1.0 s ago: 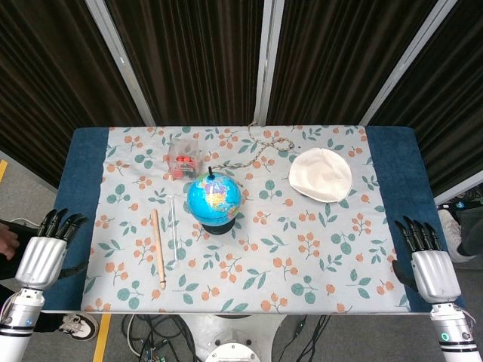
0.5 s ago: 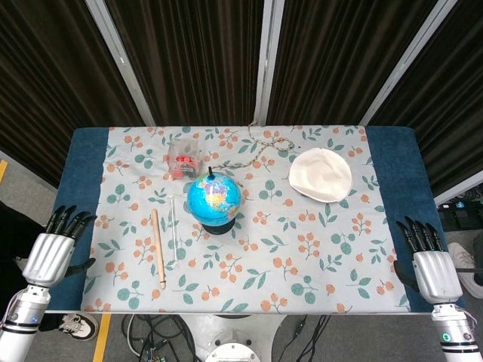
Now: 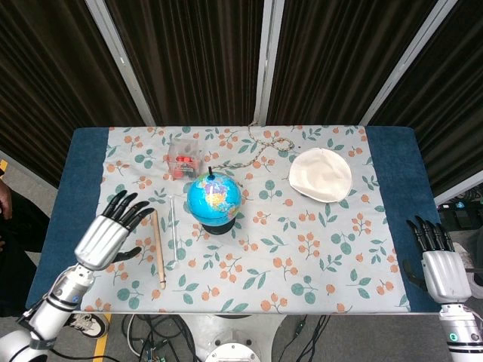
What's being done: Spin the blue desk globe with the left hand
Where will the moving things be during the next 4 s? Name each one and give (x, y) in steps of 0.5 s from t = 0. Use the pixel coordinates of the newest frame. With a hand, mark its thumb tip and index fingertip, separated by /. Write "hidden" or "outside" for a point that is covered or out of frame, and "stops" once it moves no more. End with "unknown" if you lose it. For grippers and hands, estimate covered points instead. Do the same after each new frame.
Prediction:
left robot hand: (141, 248)/(154, 210) (183, 242)/(202, 206) (198, 244)/(219, 210) (188, 241)/(207, 206) (175, 237)/(191, 199) (195, 243)/(215, 208) (200, 243)/(222, 209) (190, 241)/(210, 206) (162, 232)/(176, 194)

